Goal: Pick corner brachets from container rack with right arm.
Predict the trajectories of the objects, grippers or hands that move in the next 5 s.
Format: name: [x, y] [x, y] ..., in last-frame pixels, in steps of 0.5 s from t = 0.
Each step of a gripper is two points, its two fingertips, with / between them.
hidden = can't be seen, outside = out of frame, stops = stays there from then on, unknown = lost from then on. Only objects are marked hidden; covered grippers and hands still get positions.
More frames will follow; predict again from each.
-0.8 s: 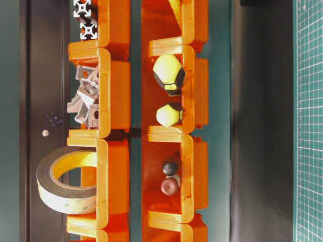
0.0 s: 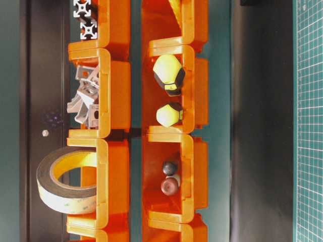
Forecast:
silver corner bracket: [76, 103] [76, 103] [76, 103] [76, 104] [76, 105] [76, 107] [64, 104] [34, 92] [4, 80] [109, 74] [217, 68]
silver corner bracket: [83, 113] [83, 113] [83, 113] [83, 113] [83, 113] [84, 113] [71, 109] [38, 100] [6, 91] [98, 83] [193, 75]
black robot gripper: outside outside outside [62, 83]/[55, 94] [70, 90]/[63, 100] [79, 98]/[72, 105] [84, 102]/[77, 109] outside outside outside [280, 49]/[232, 88]

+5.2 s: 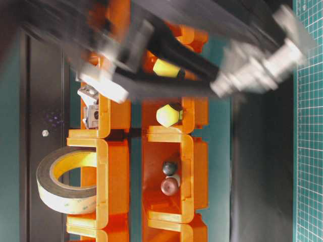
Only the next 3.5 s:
silver corner bracket: [262, 66] [303, 130] hidden hidden hidden hidden hidden hidden
silver corner bracket: [233, 72] [281, 127] hidden hidden hidden hidden hidden hidden
black robot gripper: [280, 49]/[232, 88] [316, 114]/[289, 141] [322, 126]/[311, 156] [322, 124]/[317, 150] [269, 90]/[250, 114] [219, 59]/[187, 82] outside outside

